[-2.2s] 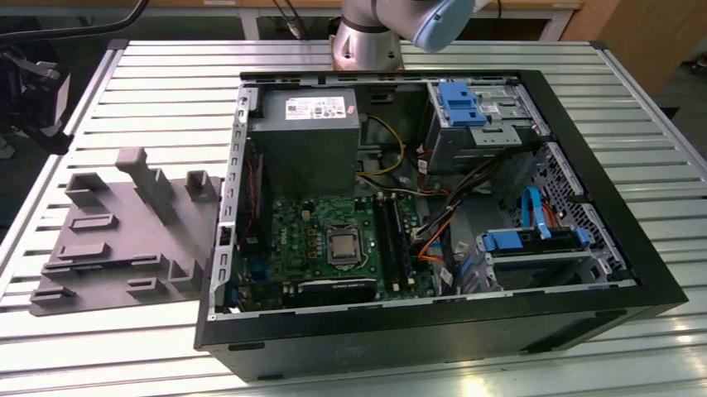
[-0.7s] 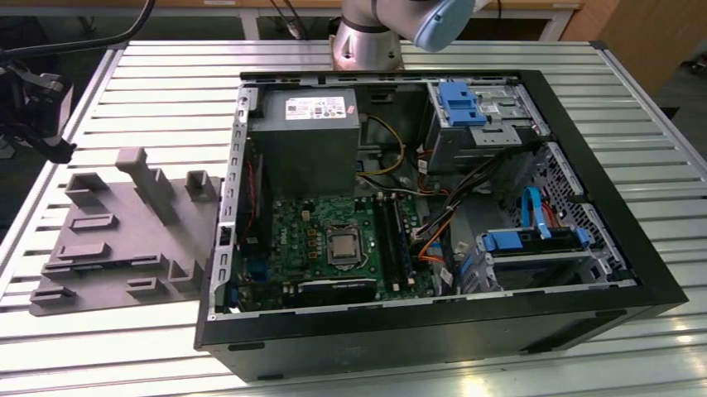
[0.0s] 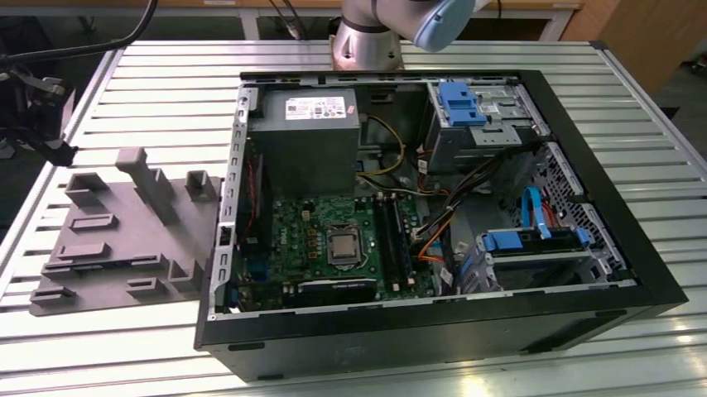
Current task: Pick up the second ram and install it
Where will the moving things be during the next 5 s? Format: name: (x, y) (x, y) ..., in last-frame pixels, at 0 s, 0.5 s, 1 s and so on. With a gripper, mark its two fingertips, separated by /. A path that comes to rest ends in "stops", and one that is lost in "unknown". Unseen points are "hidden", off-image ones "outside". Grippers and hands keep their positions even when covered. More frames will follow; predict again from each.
gripper: (71, 163)/(70, 163) (72, 165)/(72, 165) (74, 167)/(73, 167) (75, 169)/(74, 169) (76, 171)/(76, 171) (77, 173)/(77, 173) (78, 175)/(77, 175) (78, 178)/(77, 178) (75, 182)/(75, 182) (73, 185)/(73, 185) (73, 190)/(72, 190)

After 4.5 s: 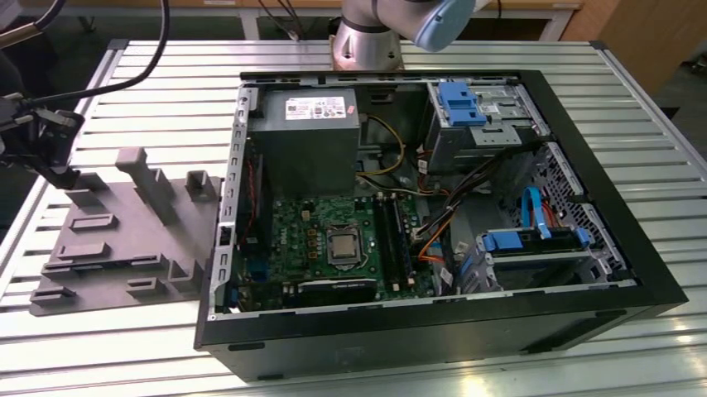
gripper: (73, 185)/(73, 185) (73, 190)/(72, 190) (73, 195)/(72, 195) (72, 200)/(71, 200) stops

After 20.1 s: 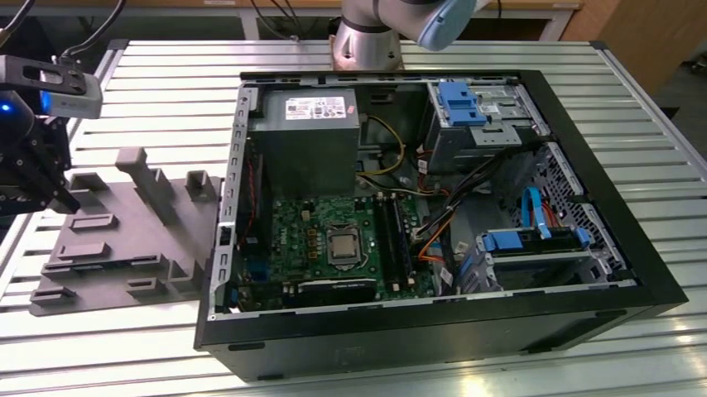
gripper: (73, 212)/(73, 212) (74, 213)/(74, 213) (76, 214)/(75, 215) (77, 215)/(77, 216) (78, 216)/(78, 217) (79, 217)/(79, 218) (80, 219)/(80, 219) (82, 220)/(82, 220) (83, 221)/(83, 222) stops

